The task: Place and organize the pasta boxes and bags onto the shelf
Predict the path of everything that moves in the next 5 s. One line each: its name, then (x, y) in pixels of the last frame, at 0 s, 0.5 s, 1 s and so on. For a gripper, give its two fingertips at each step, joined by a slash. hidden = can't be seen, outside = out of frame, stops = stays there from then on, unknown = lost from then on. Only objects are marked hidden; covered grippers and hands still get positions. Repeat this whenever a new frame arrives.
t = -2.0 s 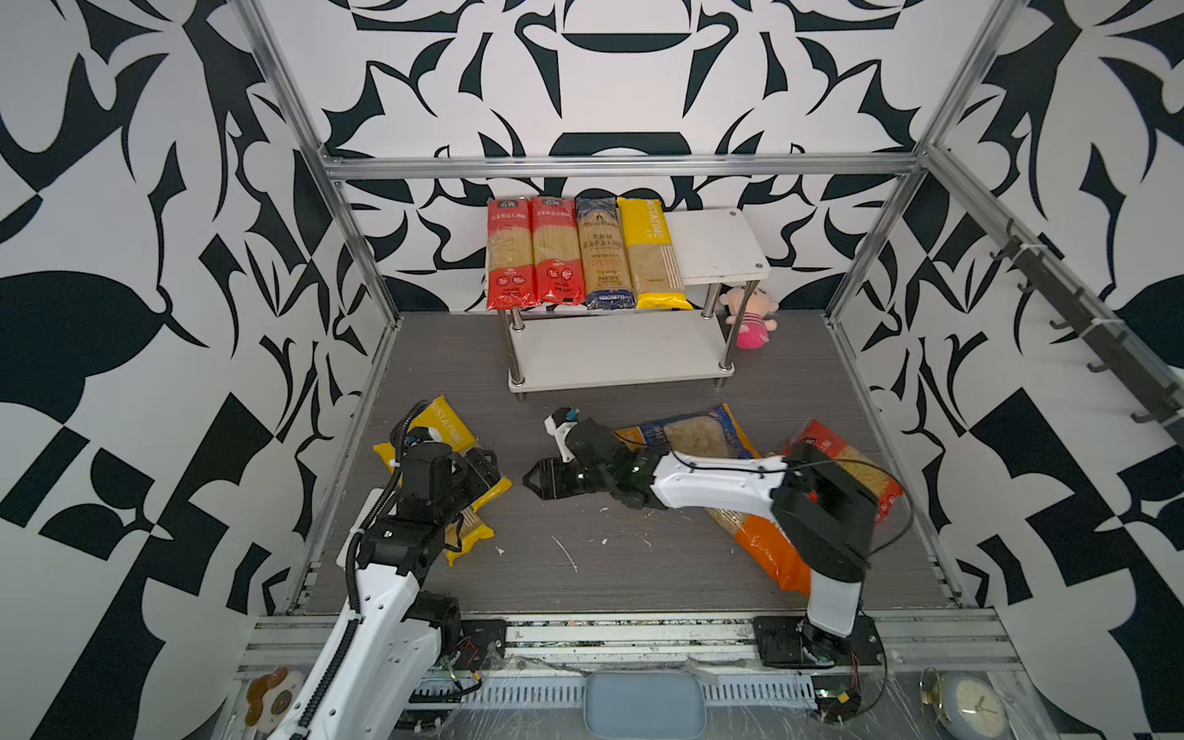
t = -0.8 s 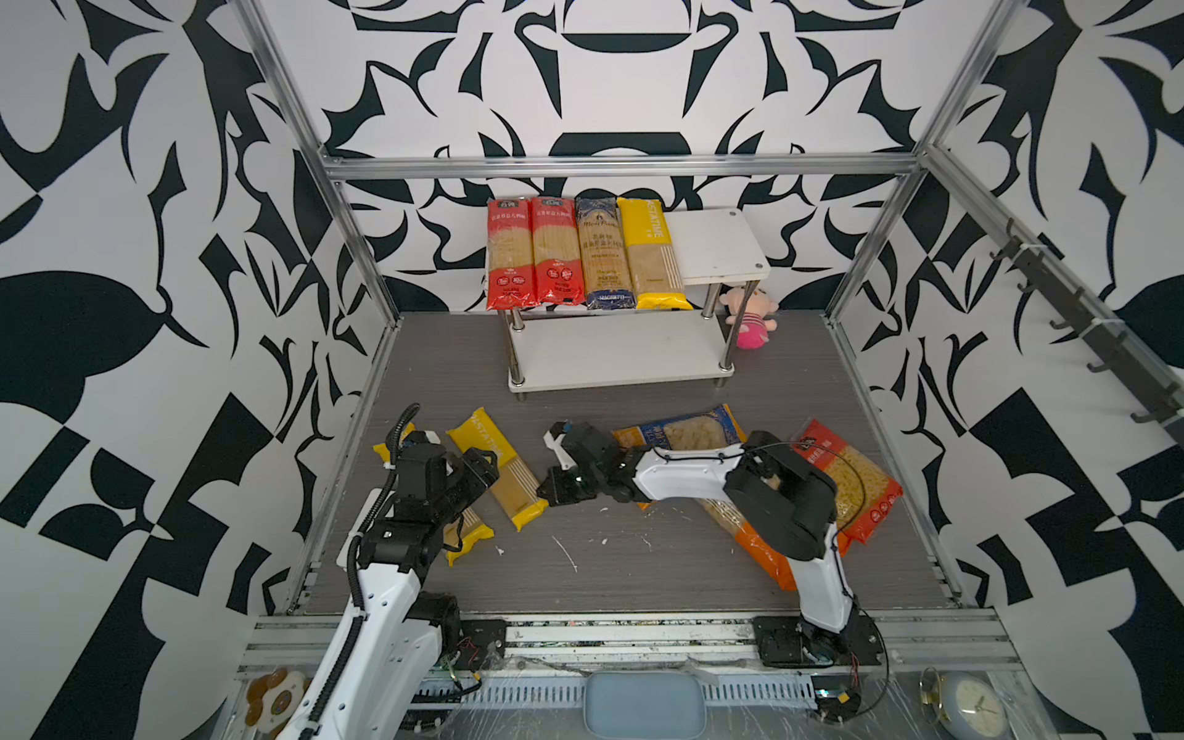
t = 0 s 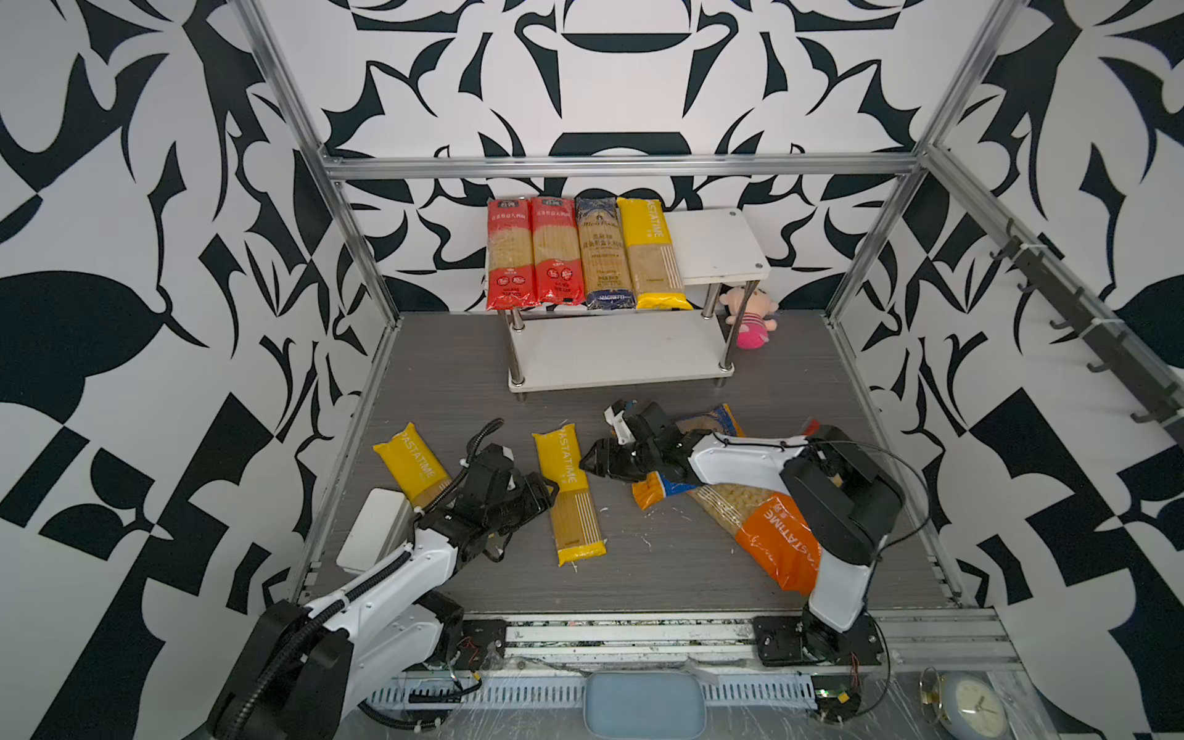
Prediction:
yellow spaghetti bag: (570, 492) (571, 496) (578, 489) (591, 460) (595, 448) (602, 441) (606, 394) (607, 368) (616, 347) (634, 293) (703, 252)
robot's left gripper: (534, 503)/(557, 487) (546, 507)/(560, 497) (541, 487)/(561, 477) (557, 469)/(579, 470) (589, 437)/(603, 446) (601, 427)/(605, 432) (602, 386)/(607, 388) (607, 354)/(611, 354) (608, 334)/(612, 332) (602, 307)/(614, 302) (588, 329)/(602, 327)
robot's right gripper: (580, 466)/(599, 470) (562, 458)/(570, 460) (576, 453)/(577, 453) (596, 426)/(596, 425) (597, 417)/(597, 416) (604, 402)/(606, 399) (645, 414)/(658, 403) (653, 421)/(660, 418) (652, 400)/(652, 399) (661, 358)/(661, 358) (726, 284)/(727, 289)

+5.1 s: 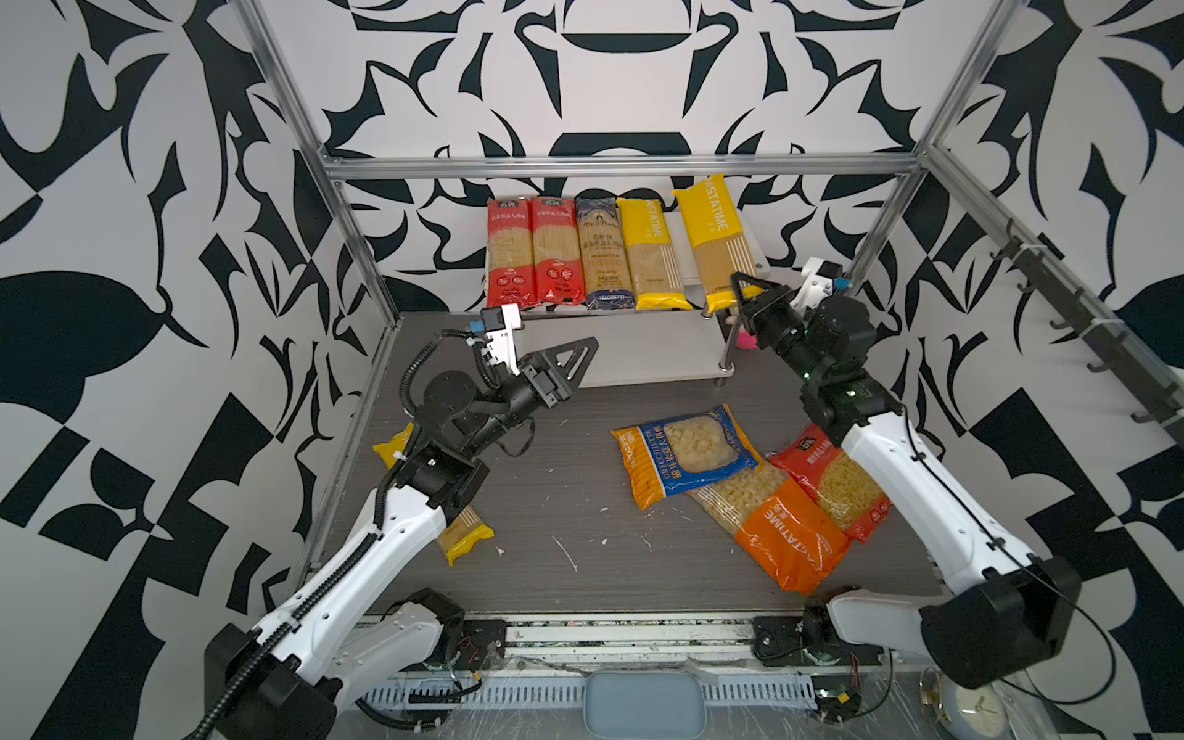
yellow spaghetti bag: (720, 244) (699, 242) stops
yellow spaghetti bag: (433, 492) (433, 492) (433, 492) (433, 492) (432, 492) (432, 492) (454, 496) (513, 505) (540, 509) (536, 509) (559, 481)
robot's left gripper: (582, 345)/(596, 342) (559, 389)/(576, 384) (555, 392)/(573, 388) (527, 429)/(552, 419) (431, 471)/(468, 442) (431, 471)/(468, 443) (443, 465)/(477, 439) (490, 490)/(516, 466) (511, 525)/(531, 508) (521, 522)/(530, 513) (517, 489)/(531, 479)
robot's right gripper: (733, 277)/(734, 282) (713, 268)/(715, 274) (703, 267)/(707, 295) (605, 399)/(622, 408) (492, 503)/(514, 500) (457, 528)/(470, 525) (507, 513)/(507, 513) (577, 534)/(589, 532) (535, 479)/(555, 477) (521, 479)/(523, 479) (547, 457)/(547, 456)

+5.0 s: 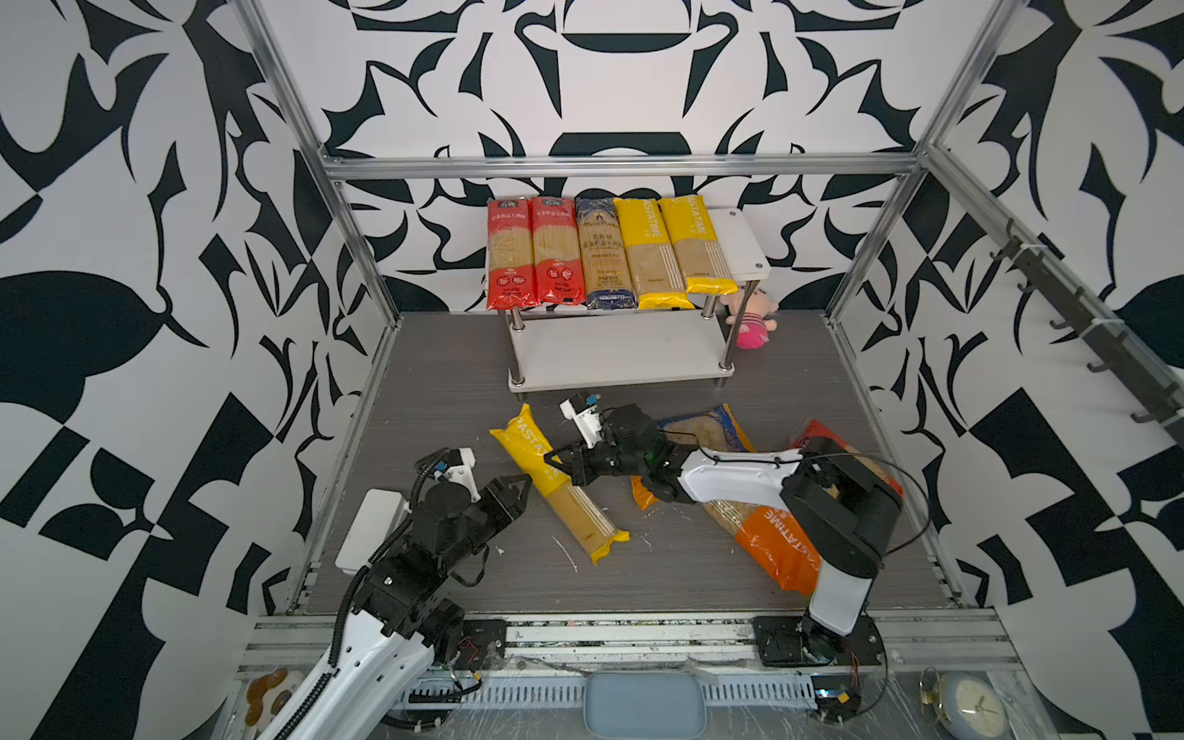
yellow spaghetti bag: (559, 481) (574, 427) (582, 414) (592, 402) (601, 394) (605, 374) (607, 335) (629, 322) (629, 318) (653, 281) (732, 256)
robot's left gripper: (517, 489)/(531, 479) (553, 458)/(577, 454) (590, 412)/(600, 419) (595, 404)/(607, 415) (603, 395)/(611, 404) (616, 387)/(618, 389) (615, 339)/(618, 339) (636, 326)/(639, 324) (634, 321)/(639, 317) (627, 310)/(637, 304) (610, 327)/(621, 324)
robot's right gripper: (546, 457)/(547, 456) (573, 399)/(574, 398) (580, 388)/(580, 387) (592, 371)/(592, 371) (599, 360)/(599, 360) (621, 345)/(623, 344) (673, 392)/(684, 395) (650, 391)/(657, 394) (661, 376)/(661, 376) (668, 345)/(668, 346) (745, 296)/(747, 300)

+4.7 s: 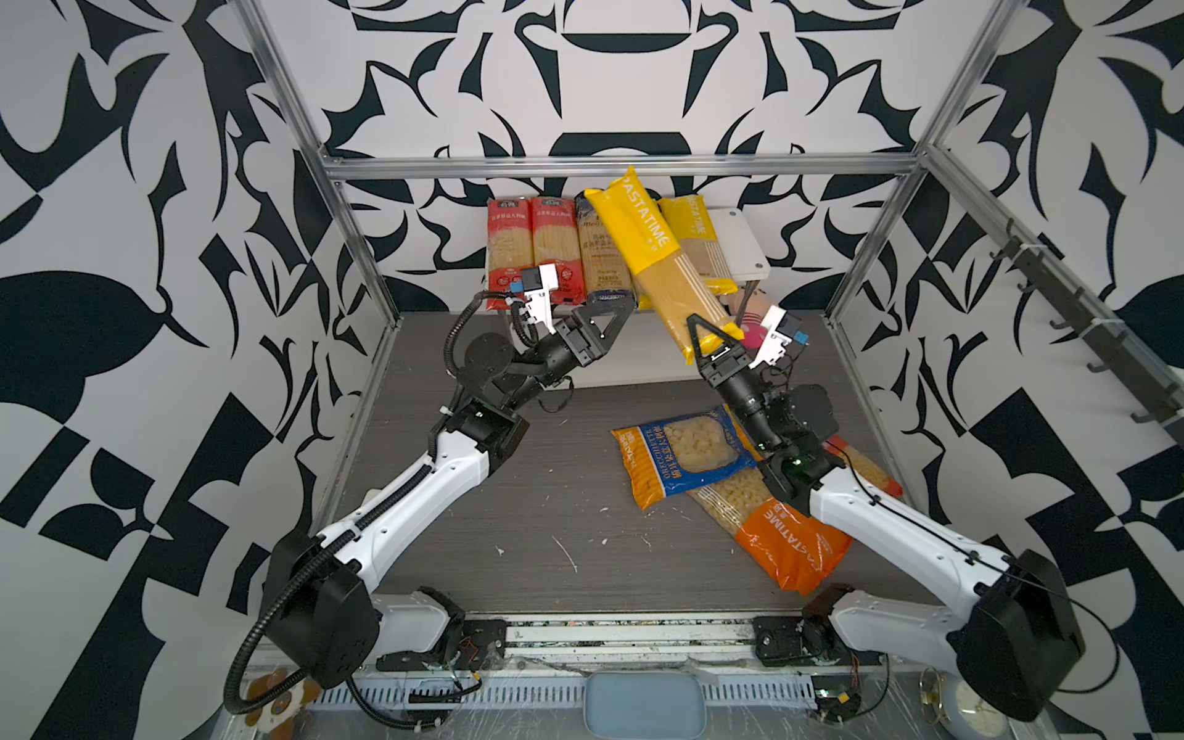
yellow spaghetti bag: (662, 266) (779, 250) (753, 249) (746, 242) stops
blue and orange pasta bag: (684, 455) (684, 455) (684, 455) (684, 455) (684, 455) (684, 455) (684, 455) (684, 455) (681, 454) (655, 460) (632, 465)
robot's left gripper: (624, 307)/(633, 302) (598, 362)/(611, 359) (580, 394)/(595, 389) (579, 397)/(594, 391) (580, 402)/(595, 396) (586, 412)/(603, 406) (618, 467)/(645, 467) (619, 470)/(648, 468) (641, 474)/(649, 472) (647, 513)/(651, 513) (609, 501)/(633, 504)
robot's right gripper: (691, 317)/(692, 319) (786, 280)/(787, 286) (759, 275)/(760, 282) (748, 262)/(749, 279) (747, 264)/(749, 296) (750, 304)/(755, 333) (719, 447)/(734, 465) (728, 457)/(743, 476) (731, 458)/(731, 458) (677, 439)/(677, 439) (645, 422)/(658, 428)

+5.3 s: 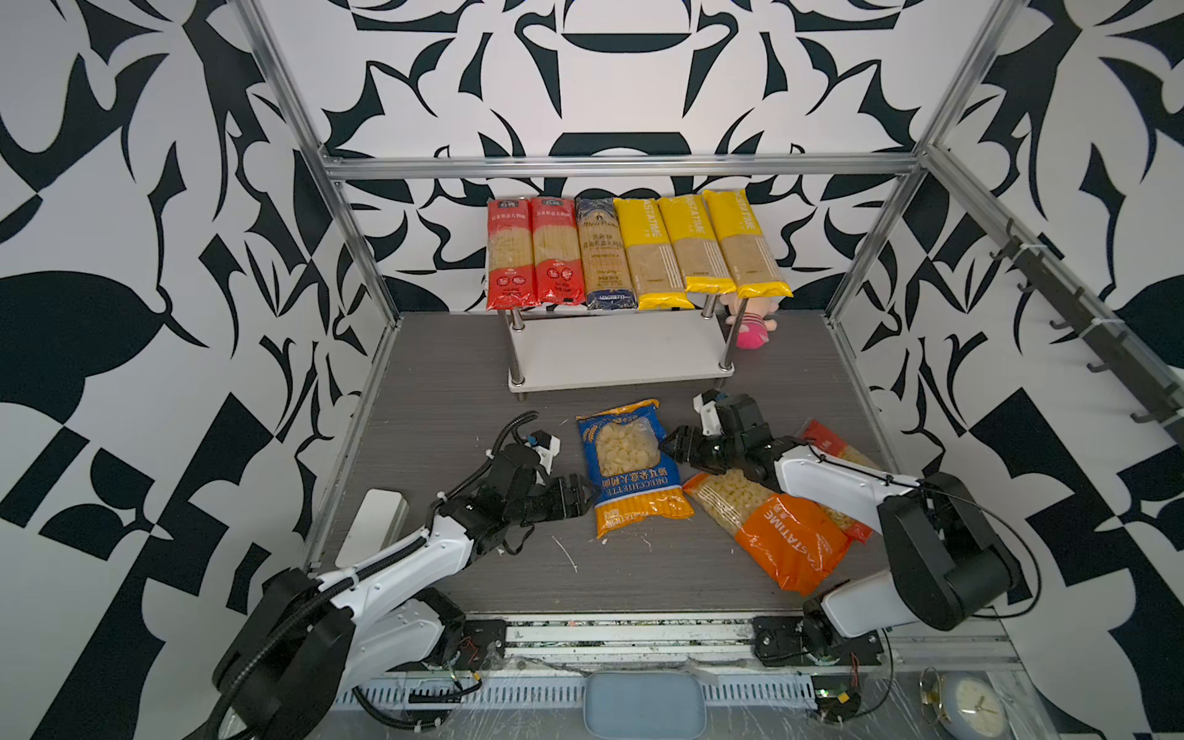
blue and orange pasta bag: (631, 466) (630, 466) (629, 466) (607, 494) (600, 501) (589, 494) (586, 488) (581, 487) stops
robot's left gripper: (570, 497)/(600, 492) (592, 494)/(615, 489) (606, 497)/(619, 494) (612, 516)/(636, 518) (535, 484)/(567, 476) (539, 498)/(569, 488) (575, 526)/(604, 520) (529, 467)/(562, 457) (538, 476)/(569, 469) (523, 482)/(558, 472) (532, 495)/(560, 484)
robot's right gripper: (660, 446)/(682, 454) (652, 472)/(668, 477) (646, 466)/(658, 470) (593, 450)/(614, 449) (652, 485)/(679, 490) (632, 496)/(656, 503) (582, 429)/(606, 433) (626, 471)/(655, 477) (607, 472)/(629, 482) (602, 466)/(619, 475) (601, 465)/(616, 473)

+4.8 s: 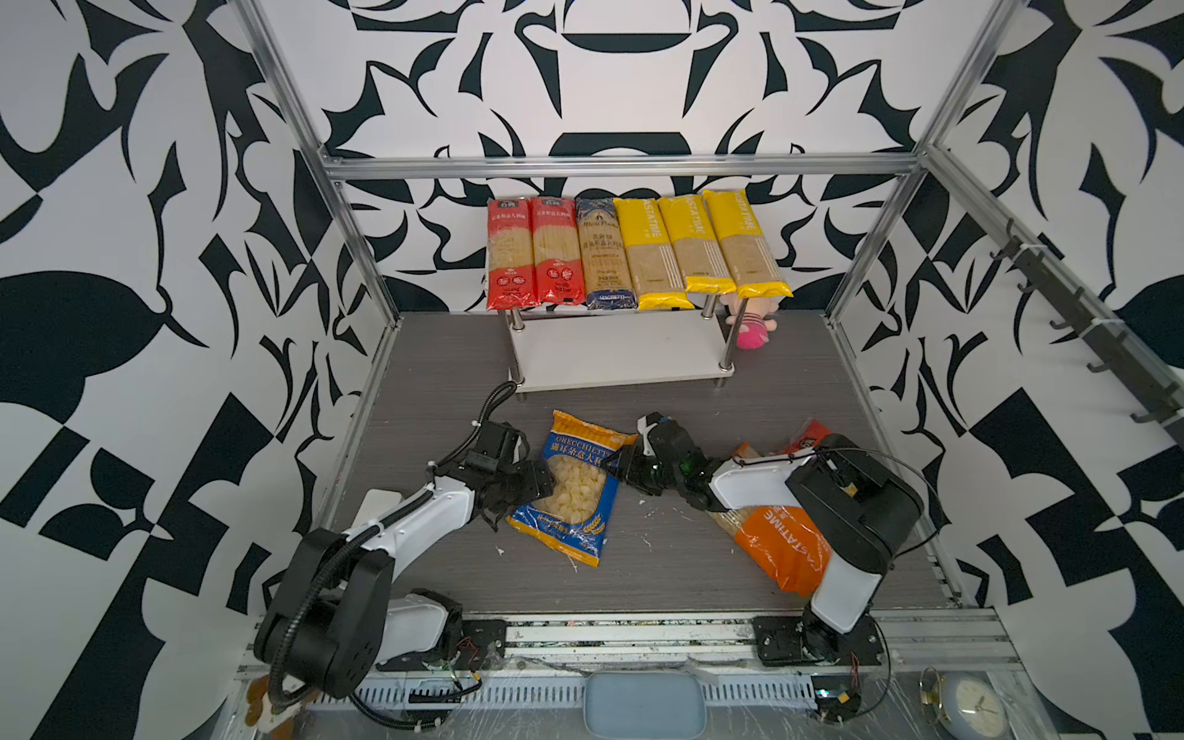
blue and orange pasta bag: (574, 487) (579, 484) (581, 477) (588, 451) (584, 391) (584, 377) (589, 374) (589, 371) (575, 358) (575, 355) (565, 349)
robot's left gripper: (521, 493)/(555, 481) (550, 493)/(562, 488) (560, 485)/(566, 483) (561, 470)/(567, 469) (566, 391)/(572, 389) (564, 381)/(570, 378) (570, 377)/(575, 374) (572, 373)/(576, 369) (558, 371)/(576, 358) (534, 377)/(555, 360) (507, 412)/(532, 395)
robot's right gripper: (602, 465)/(619, 473) (603, 461)/(611, 465) (603, 452)/(608, 455) (609, 436)/(614, 437) (606, 356)/(610, 358) (604, 346)/(618, 353) (624, 388)/(645, 401) (611, 414)/(619, 423) (610, 385)/(612, 388) (615, 373)/(617, 375) (594, 372)/(596, 374)

